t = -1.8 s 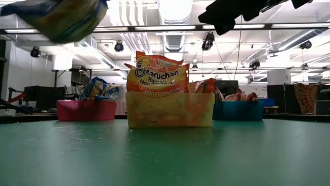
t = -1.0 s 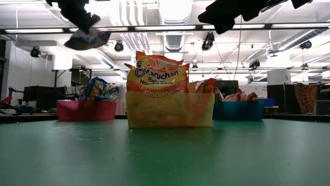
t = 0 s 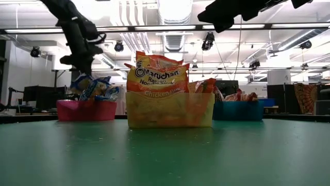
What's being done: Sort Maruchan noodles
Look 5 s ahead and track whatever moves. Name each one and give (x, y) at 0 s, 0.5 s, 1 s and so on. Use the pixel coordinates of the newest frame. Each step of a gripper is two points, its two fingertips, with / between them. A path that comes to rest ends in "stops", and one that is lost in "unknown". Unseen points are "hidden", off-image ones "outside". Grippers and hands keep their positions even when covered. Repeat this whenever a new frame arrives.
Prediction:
blue ramen packet: (89, 85) (85, 90) (84, 92) (83, 92) (83, 92) (83, 93) (83, 85) (75, 82) (52, 105) (42, 114) (42, 114)
robot's left gripper: (89, 77)/(89, 77) (85, 80)/(85, 80) (85, 85)/(85, 85) (84, 85)/(86, 85) (83, 77)/(88, 76) (83, 89)/(84, 89) (83, 82)/(83, 82) (80, 64)/(80, 64) (89, 73)/(89, 73) (59, 87)/(59, 87) (55, 90)/(55, 90)
robot's right gripper: (205, 12)/(199, 18) (205, 11)/(198, 17) (204, 12)/(198, 18) (204, 12)/(198, 18) (204, 12)/(198, 18) (204, 12)/(198, 18) (204, 12)/(198, 17) (210, 4)/(204, 10) stops

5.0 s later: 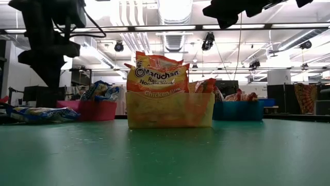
blue ramen packet: (42, 114) (42, 114) (42, 114) (44, 112) (59, 91) (76, 68) (78, 84) (79, 96) stops
robot's left gripper: (55, 90)/(55, 90) (53, 101)/(59, 105) (56, 106)/(61, 114) (52, 113)/(54, 118) (63, 90)/(63, 91) (78, 46)/(78, 46) (82, 71)/(82, 71) (85, 91)/(87, 92) (83, 83)/(89, 85) (82, 80)/(85, 81) (83, 98)/(84, 98)

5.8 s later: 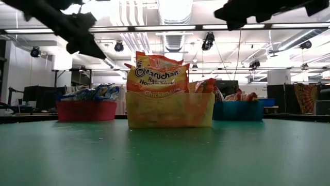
robot's left gripper: (105, 59)/(105, 59) (95, 46)/(95, 46) (85, 49)/(85, 49) (84, 48)/(84, 48) (87, 54)/(87, 54) stops
robot's right gripper: (221, 10)/(213, 15) (252, 3)/(246, 8) outside/(268, 2) (272, 7)/(268, 9) (257, 58)/(257, 59) stops

